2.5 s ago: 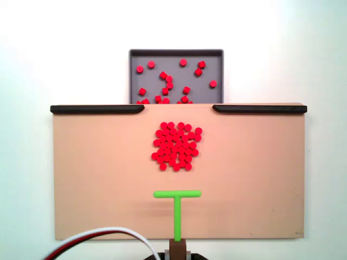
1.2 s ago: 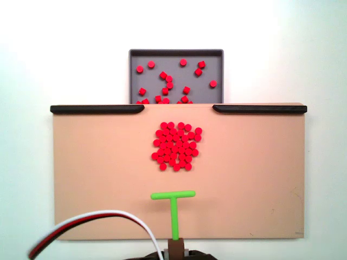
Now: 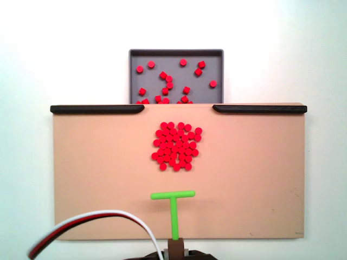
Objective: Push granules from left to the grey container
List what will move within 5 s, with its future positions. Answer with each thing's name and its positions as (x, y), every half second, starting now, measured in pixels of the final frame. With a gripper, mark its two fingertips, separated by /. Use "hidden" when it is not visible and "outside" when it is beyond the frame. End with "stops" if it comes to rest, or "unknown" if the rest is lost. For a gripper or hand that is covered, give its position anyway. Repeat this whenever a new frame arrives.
green T-shaped pusher: (174, 216) (139, 220) (111, 223) (110, 217) (101, 188) (93, 165) (96, 151) (110, 149) (108, 142) (112, 142) (125, 140)
robot gripper: (166, 250)/(187, 249) (129, 255)/(150, 255) (95, 254)/(116, 258) (77, 234)/(92, 249) (67, 193)/(74, 211) (59, 164)/(63, 183) (62, 146)/(65, 165) (77, 144)/(79, 161) (76, 136)/(78, 154) (81, 135)/(82, 153) (95, 133)/(96, 150)

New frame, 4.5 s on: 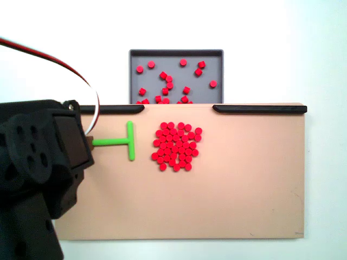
green T-shaped pusher: (112, 142) (125, 140) (135, 137) (139, 132) (143, 127) (148, 120) (151, 115) (153, 110) (148, 120) (150, 185) (149, 230)
pile of red granules: (176, 146) (176, 146) (176, 146) (177, 145) (179, 144) stops
robot gripper: (81, 135)/(82, 153) (95, 133)/(96, 150) (105, 130)/(107, 148) (110, 129)/(113, 146) (115, 126)/(120, 143) (120, 123)/(127, 139) (125, 120)/(134, 136) (128, 119)/(139, 132) (120, 139)/(136, 152) (128, 216)/(149, 224) outside

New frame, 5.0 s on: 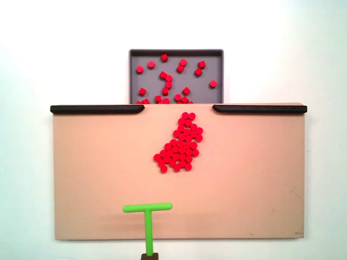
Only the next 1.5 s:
green T-shaped pusher: (149, 230) (158, 229) (161, 227) (161, 227)

